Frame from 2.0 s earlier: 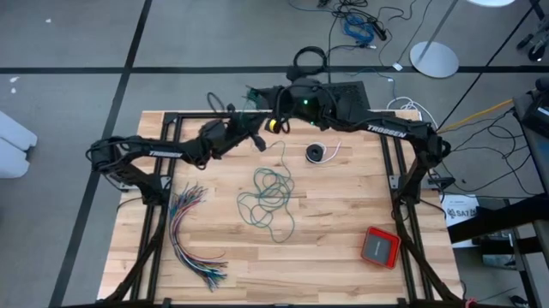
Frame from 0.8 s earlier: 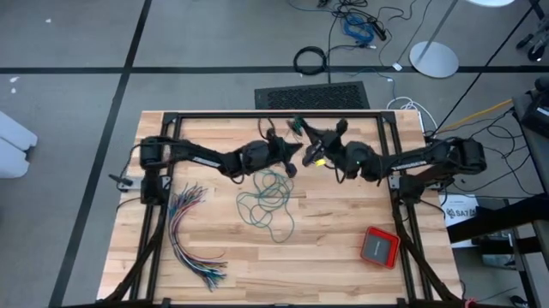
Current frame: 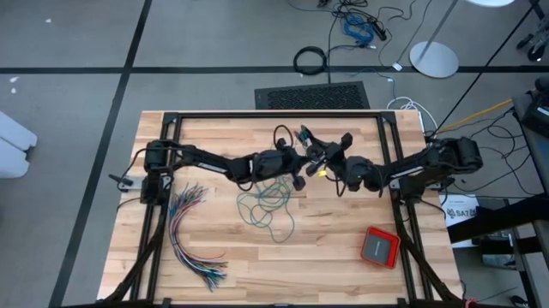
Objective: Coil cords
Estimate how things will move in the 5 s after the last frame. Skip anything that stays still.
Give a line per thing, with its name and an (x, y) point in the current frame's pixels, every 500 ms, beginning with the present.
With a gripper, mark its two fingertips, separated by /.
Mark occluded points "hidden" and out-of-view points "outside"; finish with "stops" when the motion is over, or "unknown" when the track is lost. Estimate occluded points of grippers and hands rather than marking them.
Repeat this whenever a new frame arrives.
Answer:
black spool of green wire: (302, 136) (300, 139) (296, 145) (294, 144) (295, 142) (296, 143) (296, 147) (295, 153) (293, 156) (292, 159) (290, 155)
robot's left gripper: (311, 158)/(311, 158) (310, 167)/(310, 167) (310, 176)/(310, 176) (307, 182)/(307, 182) (308, 190)/(308, 190) (308, 195)/(308, 195) (298, 192)/(298, 192) (292, 176)/(292, 176) (283, 155)/(283, 155) (276, 148)/(276, 148) (285, 152)/(285, 152)
robot's right gripper: (311, 137)/(311, 137) (308, 140)/(308, 140) (304, 144)/(304, 144) (301, 145)/(301, 145) (303, 141)/(303, 141) (304, 142)/(304, 142) (304, 147)/(304, 147) (302, 151)/(302, 151) (302, 156)/(302, 156) (300, 159)/(300, 159) (297, 155)/(297, 155)

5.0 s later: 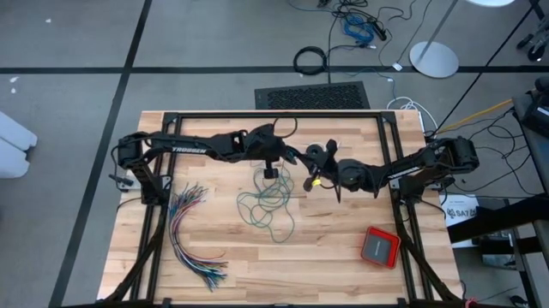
black spool of green wire: (290, 155) (293, 141) (295, 137) (297, 134) (298, 133) (298, 133) (298, 132) (299, 130) stops
robot's left gripper: (285, 152)/(285, 152) (297, 150)/(297, 150) (295, 146)/(295, 147) (296, 147)/(296, 147) (297, 146)/(298, 147) (297, 145)/(298, 148) (294, 144)/(296, 148) (294, 157)/(296, 161) (290, 165)/(292, 168) (284, 166)/(287, 170) (280, 166)/(283, 169)
robot's right gripper: (297, 155)/(297, 155) (300, 142)/(300, 142) (302, 136)/(302, 136) (303, 134)/(303, 134) (304, 133)/(304, 133) (304, 132)/(304, 132) (304, 132)/(304, 132) (305, 130)/(305, 130) (306, 126)/(306, 126) stops

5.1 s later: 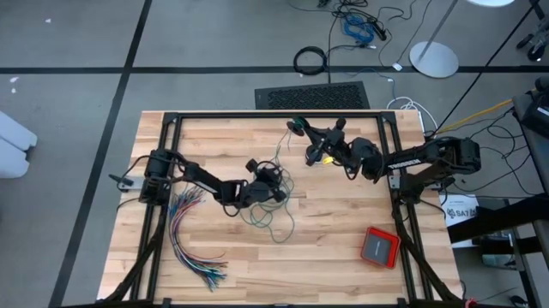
robot's left gripper: (280, 167)/(283, 170) (279, 171)/(281, 175) (275, 173)/(278, 177) (277, 176)/(277, 176) (283, 168)/(283, 168) (298, 167)/(298, 167) (308, 181)/(308, 181) (305, 187)/(305, 187) (296, 199)/(296, 199) (295, 182)/(294, 193) (284, 168)/(285, 179)

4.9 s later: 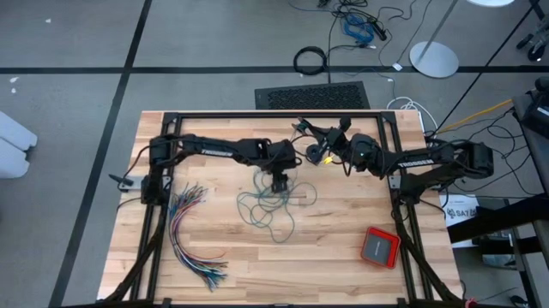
black spool of green wire: (302, 127) (302, 127) (302, 127) (302, 127) (302, 127) (306, 126) (311, 126) (313, 127) (313, 130) stops
robot's left gripper: (286, 168)/(287, 178) (285, 148)/(288, 160) (284, 143)/(289, 153) (286, 143)/(290, 149) (287, 152)/(290, 158) (282, 151)/(285, 157) (293, 151)/(295, 157) (286, 150)/(288, 157) (289, 151)/(291, 158) (294, 158)/(296, 164) (294, 155)/(297, 162)
robot's right gripper: (309, 127)/(309, 127) (309, 126)/(309, 126) (309, 126)/(309, 126) (309, 125)/(309, 125) (309, 126)/(309, 126) (308, 127)/(308, 127) (315, 124)/(315, 124) (322, 126)/(322, 126) (319, 130)/(319, 130) stops

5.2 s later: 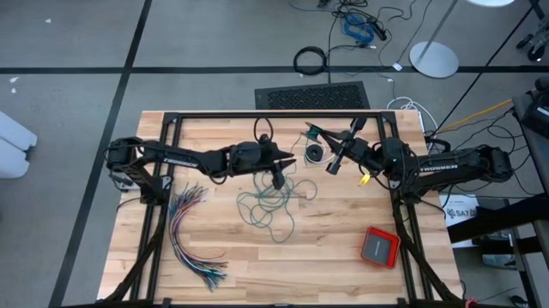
black spool of green wire: (313, 133) (310, 133) (302, 131) (298, 127) (293, 128) (294, 129) (298, 125) (305, 126) (303, 130) stops
robot's left gripper: (294, 155)/(296, 160) (293, 152)/(293, 152) (301, 156)/(301, 156) (302, 154)/(302, 154) (293, 149)/(293, 149) (293, 153)/(293, 153) (297, 151)/(297, 151) (306, 150)/(306, 150) (302, 142)/(302, 142) (297, 146)/(297, 146) (285, 134)/(285, 134)
robot's right gripper: (320, 130)/(320, 130) (319, 130)/(319, 130) (309, 130)/(309, 130) (306, 126)/(306, 126) (302, 127)/(302, 127) (301, 129)/(301, 129) (304, 124)/(304, 124) (311, 127)/(311, 127) (306, 132)/(306, 132) stops

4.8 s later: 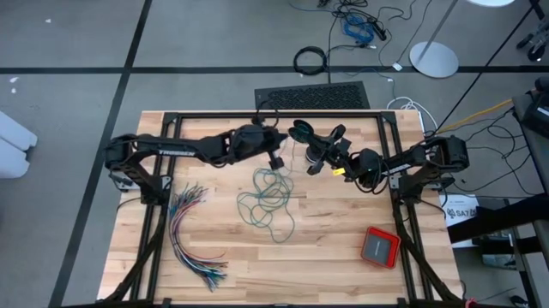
robot's left gripper: (288, 135)/(288, 135) (290, 139)/(290, 139) (292, 132)/(292, 132) (288, 132)/(288, 132) (276, 128)/(276, 128) (290, 140)/(290, 140) (300, 149)/(300, 149) (304, 160)/(304, 160) (302, 159)/(302, 159) (296, 154)/(296, 154) (297, 144)/(297, 144)

